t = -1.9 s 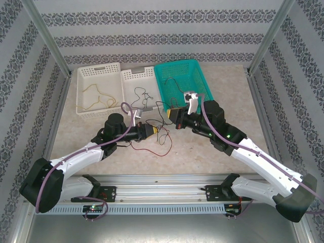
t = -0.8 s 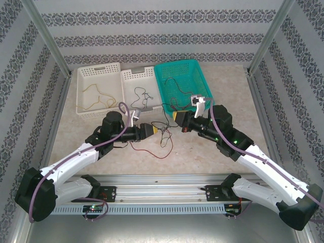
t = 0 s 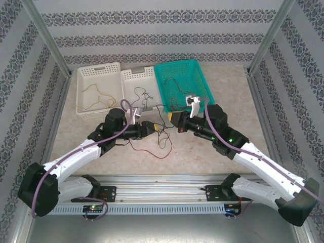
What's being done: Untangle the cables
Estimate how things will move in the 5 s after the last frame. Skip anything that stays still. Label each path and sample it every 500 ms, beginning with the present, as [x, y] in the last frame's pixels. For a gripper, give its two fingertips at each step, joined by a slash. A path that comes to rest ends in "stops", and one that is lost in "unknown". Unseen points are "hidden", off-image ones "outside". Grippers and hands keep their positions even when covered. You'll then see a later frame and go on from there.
black cable: [163, 119] [162, 119] [161, 119] [161, 120] [160, 120] [159, 121] [163, 120] [184, 115] [182, 110] [151, 96] [138, 92]
black cable: [163, 138] [163, 139] [163, 139] [163, 139] [163, 140] [162, 139] [161, 138] [151, 149] [141, 153] stops
red cable: [154, 146] [154, 146] [155, 146] [155, 147] [155, 147] [155, 147] [155, 147] [144, 150] [140, 152] stops
robot's left gripper: [154, 131]/[158, 129] [156, 133]/[159, 131] [157, 136]/[160, 135] [157, 139]/[161, 138] [158, 139]/[160, 138] [158, 138]/[159, 138] [158, 138]/[158, 138] [142, 137]/[142, 137] [127, 134]/[127, 134] [121, 134]/[121, 134] [117, 132]/[120, 133]
robot's right gripper: [169, 114]/[169, 114] [167, 115]/[167, 115] [166, 115]/[166, 114] [165, 115]/[166, 115] [164, 116]/[164, 116] [163, 117]/[163, 117] [168, 116]/[168, 116] [199, 112]/[199, 112] [199, 108]/[199, 108] [161, 87]/[161, 87] [144, 80]/[144, 80]

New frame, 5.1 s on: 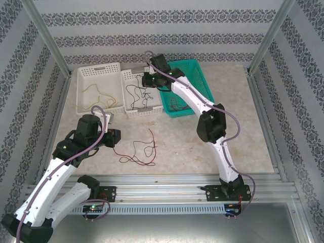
black cable: [136, 92] [142, 94] [143, 100] [145, 101] [147, 102] stops
robot's left gripper: [116, 132]/[120, 133] [115, 132]/[120, 133] [114, 132]/[121, 133] [114, 132]/[121, 133] [113, 132]/[123, 134] [118, 135]/[128, 136] [123, 143]/[135, 142] [126, 149]/[138, 147] [130, 147]/[137, 146] [135, 146]/[135, 146] [135, 138]/[135, 138]
robot's right gripper: [145, 82]/[145, 82] [151, 84]/[151, 84] [148, 84]/[152, 85] [143, 84]/[150, 84] [149, 120]/[156, 118] [155, 144]/[162, 142] [157, 140]/[166, 137] [159, 140]/[175, 136] [160, 143]/[175, 138] [155, 151]/[170, 146] [154, 155]/[167, 150]

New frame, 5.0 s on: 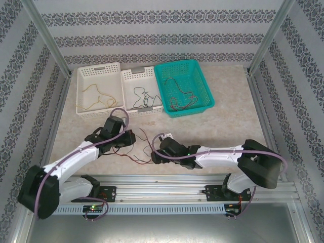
black cable: [138, 151] [135, 146] [136, 140] [138, 134] [136, 123] [147, 114] [147, 113] [148, 114] [148, 114] [148, 108] [148, 100]
red cable: [137, 151] [129, 149] [128, 149] [127, 148] [131, 134] [144, 127] [146, 126] [151, 127] [156, 128] [169, 130] [184, 132]
robot's left gripper: [135, 138]/[135, 138] [132, 134]/[132, 134] [135, 124]/[135, 124] [135, 115]/[135, 115] [134, 96]/[134, 96] [143, 85]/[143, 85] [148, 87]/[148, 87] [146, 88]/[146, 88] [143, 90]/[143, 90] [139, 80]/[139, 80] [141, 63]/[141, 63]
robot's right gripper: [154, 154]/[167, 150] [149, 154]/[158, 151] [147, 148]/[156, 146] [148, 145]/[157, 143] [152, 146]/[161, 144] [157, 141]/[169, 139] [163, 121]/[176, 120] [154, 121]/[163, 119] [161, 121]/[161, 121] [179, 133]/[179, 133] [197, 133]/[197, 133]

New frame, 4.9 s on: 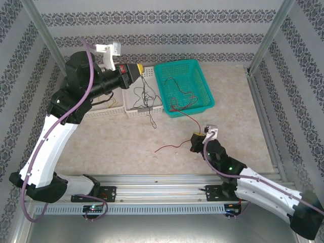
black cable: [149, 101] [147, 97] [145, 94] [145, 94] [146, 96] [147, 99] stops
red cable: [183, 132] [188, 133] [193, 135] [196, 133] [198, 129] [199, 126] [196, 111] [198, 84] [200, 65] [199, 62] [192, 65]
robot's left gripper: [141, 67]/[141, 67] [139, 55]/[139, 55] [136, 55]/[136, 55] [140, 80]/[140, 80] [138, 84]/[143, 82] [135, 88]/[145, 85] [117, 83]/[134, 81] [100, 103]/[118, 100] [101, 101]/[120, 99] [101, 102]/[120, 101] [102, 102]/[122, 102]
robot's right gripper: [193, 133]/[193, 133] [204, 137]/[204, 137] [204, 138]/[204, 138] [204, 134]/[204, 134] [206, 131]/[206, 131] [208, 127]/[208, 127] [206, 112]/[206, 112] [212, 80]/[212, 80] [211, 64]/[211, 64] [210, 57]/[210, 57] [204, 56]/[205, 56]

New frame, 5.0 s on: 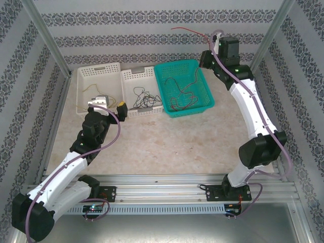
red cable: [192, 65] [189, 74] [186, 83] [184, 90] [183, 95] [182, 99] [186, 95] stops
robot's right gripper: [204, 56]/[205, 56] [201, 62]/[201, 62] [195, 76]/[195, 76] [195, 86]/[195, 86] [196, 95]/[196, 95] [197, 98]/[197, 98] [199, 96]/[200, 96] [204, 84]/[204, 84] [204, 89]/[204, 89] [205, 91]/[205, 91] [202, 89]/[204, 89]

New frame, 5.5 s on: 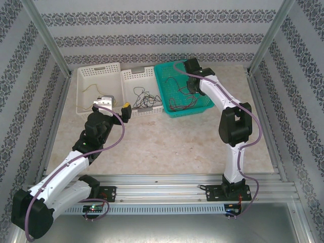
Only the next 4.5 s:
robot's right gripper: [196, 89]/[203, 88] [195, 93]/[203, 93] [196, 97]/[204, 97] [194, 97]/[201, 97] [195, 94]/[204, 95] [201, 84]/[216, 86] [205, 90]/[225, 93] [210, 103]/[230, 106] [222, 107]/[240, 113] [222, 108]/[239, 113]

